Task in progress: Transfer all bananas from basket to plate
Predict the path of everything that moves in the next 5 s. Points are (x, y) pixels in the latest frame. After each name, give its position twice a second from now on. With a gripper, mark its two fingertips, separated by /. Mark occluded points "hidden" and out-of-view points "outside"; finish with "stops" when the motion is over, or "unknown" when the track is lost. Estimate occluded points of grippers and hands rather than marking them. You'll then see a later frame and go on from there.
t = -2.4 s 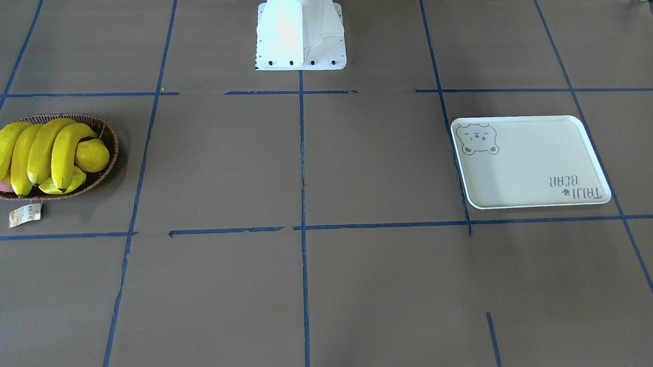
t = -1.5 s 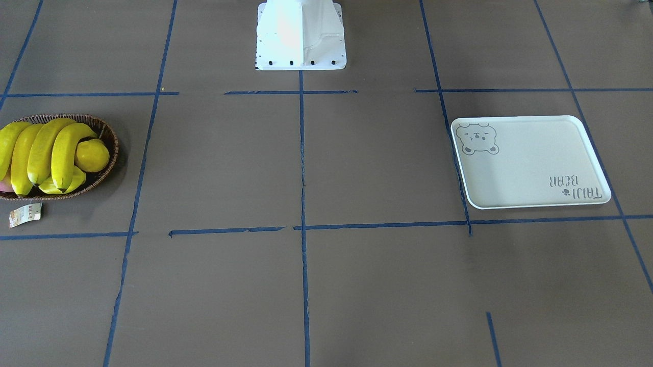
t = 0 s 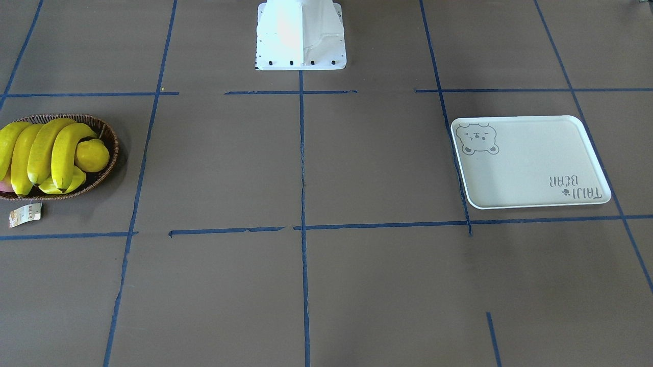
robot's right gripper: outside outside outside outside outside (3, 120)/outside (14, 126)/outside (19, 128)/outside (22, 130)/outside (22, 133)/outside (19, 135)/outside

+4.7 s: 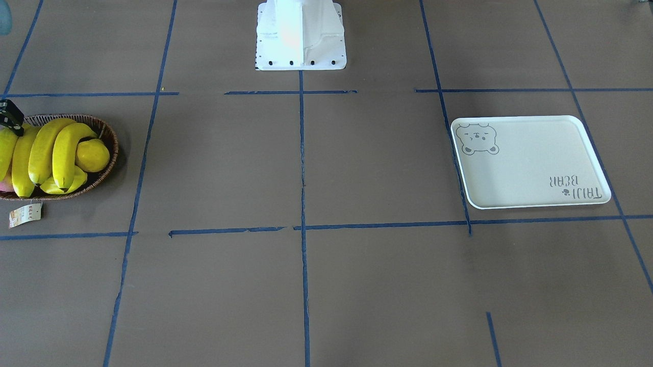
slender yellow banana: (5, 148) (3, 136) (2, 127) hidden hidden hidden (247, 126) (285, 120) (297, 116) (299, 114) (304, 117)
robot's left gripper: outside outside outside outside outside (530, 184)/(497, 176) (409, 147)/(379, 135) (329, 117)/(299, 102) (309, 115)/(279, 99) (300, 118)/(284, 110) (301, 121)/(289, 116)
robot's right gripper: (21, 134)/outside (15, 136)/outside outside outside (33, 127)/(16, 132) (188, 113)/(172, 120) (266, 104)/(252, 112) (298, 96)/(284, 104) (304, 91)/(290, 100) (304, 89)/(291, 98) (311, 79)/(282, 97)

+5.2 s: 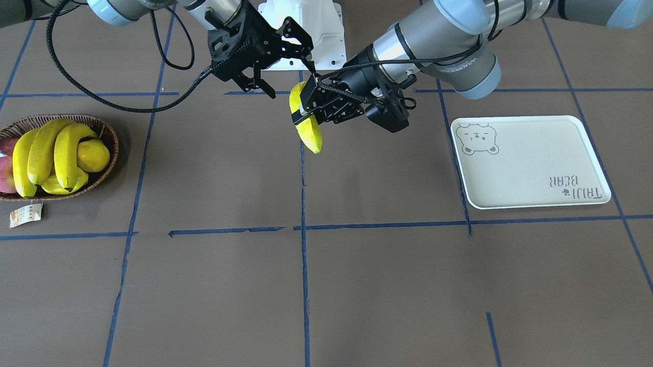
slender yellow banana: (305, 118) (411, 138) (516, 158) (549, 164) (560, 164) (571, 165) stops
robot's left gripper: (306, 126)/(295, 122) (409, 173)/(398, 174) (529, 176)/(520, 179) (572, 165)/(562, 169) (581, 161)/(571, 166) (598, 153)/(569, 162) (572, 148)/(539, 156) (517, 148)/(485, 157) (491, 144)/(459, 153) stops
robot's right gripper: (313, 71)/(276, 94) (291, 65)/(255, 88) (270, 77)/(233, 96) (249, 82)/(210, 97) (236, 91)/(197, 103) (212, 100)/(174, 108) (142, 110)/(102, 113) (103, 116)/(59, 120) (51, 119)/(6, 119) (47, 128)/(14, 129) (49, 132)/(18, 132)

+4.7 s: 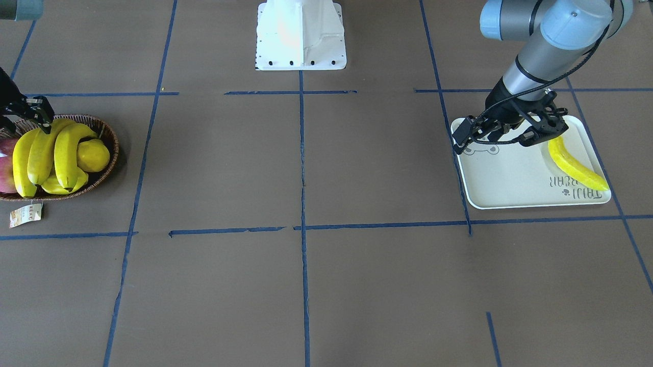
thick yellow banana: (43, 148) (42, 149) (41, 149) (41, 150) (41, 149) (37, 141) (16, 111) (59, 100) (144, 103) (228, 88) (275, 82)
robot's left gripper: (489, 142)/(457, 151) (489, 142)/(458, 151) (489, 141)/(458, 151) (489, 141)/(458, 150) (490, 140)/(459, 149) (491, 139)/(460, 148) (490, 138)/(459, 147) (478, 136)/(445, 142) (431, 136)/(399, 130) (370, 123)/(342, 110) (325, 111)/(295, 96)
robot's right gripper: (49, 131)/(16, 131) (52, 133)/(21, 133) (56, 133)/(27, 134) (55, 134)/(27, 134) (56, 134)/(34, 135) (54, 133)/(35, 133) (13, 114)/outside (19, 98)/outside (149, 86)/(130, 91) (249, 64)/(231, 70) (285, 62)/(267, 68)

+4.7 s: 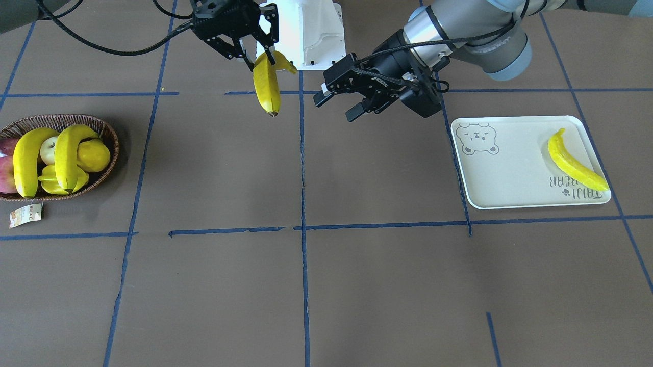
thick yellow banana: (267, 81) (282, 83) (289, 85) (304, 98) (342, 123) (462, 163) (520, 151) (545, 149) (547, 155) stops
robot's left gripper: (346, 118)/(317, 103) (311, 102)/(279, 86) (294, 94)/(272, 82) (294, 98)/(282, 92) (342, 135)/(332, 133) (464, 173)/(453, 175) (535, 158)/(524, 161) (557, 156)/(546, 160) (561, 149)/(531, 158) (530, 148)/(497, 157) (461, 145)/(429, 155)
robot's right gripper: (272, 62)/(255, 68) (290, 61)/(273, 68) (293, 61)/(276, 68) (298, 54)/(267, 67) (280, 31)/(238, 50) (230, 39)/(186, 55) (207, 54)/(163, 64) (195, 61)/(152, 68) (168, 73)/(125, 76) (125, 83)/(79, 85) (95, 92)/(50, 98)

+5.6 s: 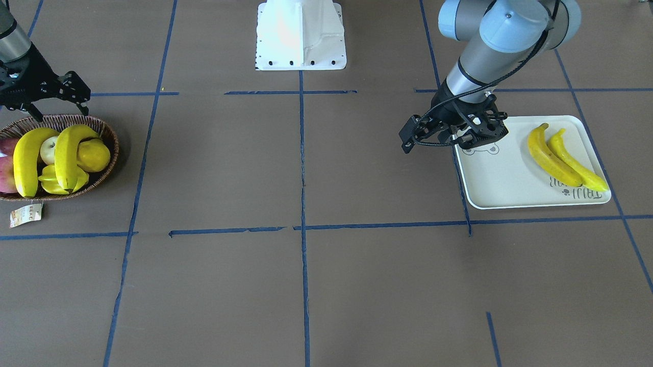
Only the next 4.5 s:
curved yellow banana: (66, 152) (66, 152) (67, 153) (79, 152) (128, 142) (177, 132) (223, 122) (248, 114) (272, 106) (275, 105)
robot's left gripper: (439, 142)/(406, 150) (434, 140)/(401, 147) (433, 140)/(400, 147) (432, 139)/(398, 146) (428, 137)/(394, 142) (385, 133)/(355, 125) (341, 129)/(313, 114) (295, 125)/(264, 109) (281, 132)/(251, 119) (270, 130)/(259, 126)
robot's right gripper: (86, 114)/(44, 120) (82, 127)/(40, 131) (84, 132)/(47, 135) (81, 134)/(66, 135) (62, 118)/(48, 122) (137, 110)/(123, 117) (233, 95)/(220, 102) (266, 83)/(254, 91) (279, 77)/(266, 85) (279, 76)/(265, 84)

